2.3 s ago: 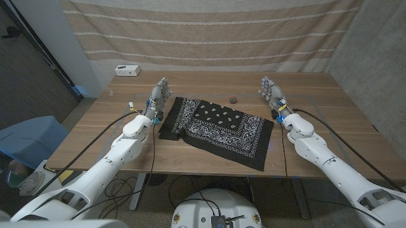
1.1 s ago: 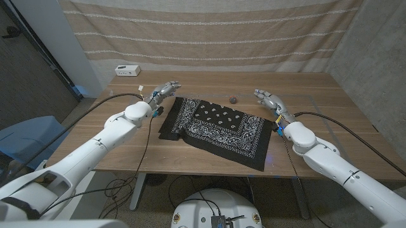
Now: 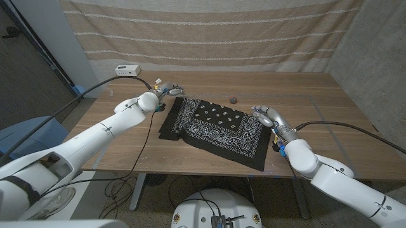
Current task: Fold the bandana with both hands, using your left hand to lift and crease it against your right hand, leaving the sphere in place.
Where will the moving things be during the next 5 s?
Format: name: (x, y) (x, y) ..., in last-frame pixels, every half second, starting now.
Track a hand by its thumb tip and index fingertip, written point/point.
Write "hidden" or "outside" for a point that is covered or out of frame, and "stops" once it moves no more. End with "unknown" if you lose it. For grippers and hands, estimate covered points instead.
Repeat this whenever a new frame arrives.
black paisley bandana: (219, 129) (219, 129) (219, 129) (219, 129) (219, 129) (218, 129) (218, 128) (221, 126) (225, 124) (230, 124) (236, 126)
left robot hand: (182, 93)/(183, 89) (184, 96)/(183, 92) (184, 99)/(182, 94) (181, 103)/(179, 98) (179, 106)/(177, 101) (180, 105)/(179, 102) (184, 102)/(183, 99) (193, 95)/(193, 92) (205, 86)/(206, 83) (223, 83)/(225, 80) (242, 83)/(245, 80)
right robot hand: (254, 113)/(252, 108) (249, 120)/(248, 117) (246, 126)/(247, 123) (246, 131)/(247, 128) (246, 135)/(246, 132) (247, 138)/(248, 137) (248, 139)/(249, 142) (249, 139)/(248, 145) (250, 139)/(249, 146) stops

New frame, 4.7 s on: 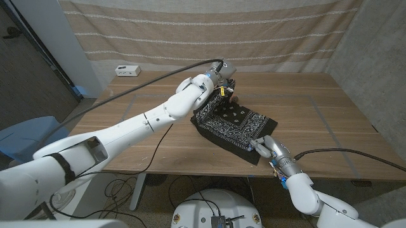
black paisley bandana: (232, 125) (239, 126) (243, 128) (245, 130) (246, 131) stops
left robot hand: (231, 82)/(233, 79) (249, 83)/(252, 80) (263, 93)/(266, 91) (271, 104)/(275, 101) (275, 114)/(281, 110) (272, 119)/(282, 113) (259, 114)/(265, 109) (245, 112)/(251, 107) (235, 113)/(242, 106) (227, 115)/(236, 106) (224, 114)/(236, 105)
right robot hand: (250, 141)/(249, 148) (251, 141)/(250, 149) (251, 141)/(250, 149) (251, 141)/(251, 149) (253, 141)/(252, 149) (254, 141)/(253, 149) (256, 142)/(254, 148) (255, 142)/(252, 145) (255, 141)/(252, 140) stops

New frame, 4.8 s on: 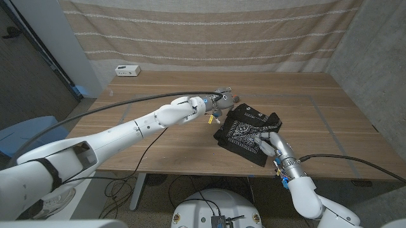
black paisley bandana: (248, 134) (248, 134) (248, 134) (248, 134) (248, 133) (248, 133) (248, 133) (248, 132) (250, 130) (254, 131) (258, 133)
left robot hand: (222, 114)/(233, 105) (226, 115)/(239, 104) (227, 115)/(239, 107) (230, 116)/(239, 108) (233, 113)/(240, 106) (236, 109)/(242, 103) (238, 106)/(243, 102) (243, 105)/(247, 103) (254, 105)/(258, 102) (261, 109)/(266, 106) (265, 115)/(272, 113)
right robot hand: (254, 138)/(251, 137) (253, 138)/(250, 137) (253, 138)/(250, 137) (254, 138)/(251, 137) (254, 138)/(251, 137) (254, 137)/(251, 137) (254, 137)/(251, 138) (254, 138)/(251, 139) (254, 138)/(251, 139) (257, 136)/(256, 136) (262, 133)/(263, 132)

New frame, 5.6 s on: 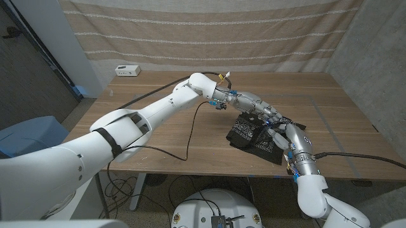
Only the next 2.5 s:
left robot hand: (269, 123)/(278, 121) (269, 117)/(277, 111) (260, 101)/(268, 92) (238, 82)/(245, 72) (218, 76)/(221, 66) (204, 76)/(204, 66)
right robot hand: (268, 130)/(272, 127) (284, 122)/(285, 119) (289, 112)/(291, 108) (285, 99)/(288, 94) (284, 89)/(287, 83) (290, 82)/(291, 77)

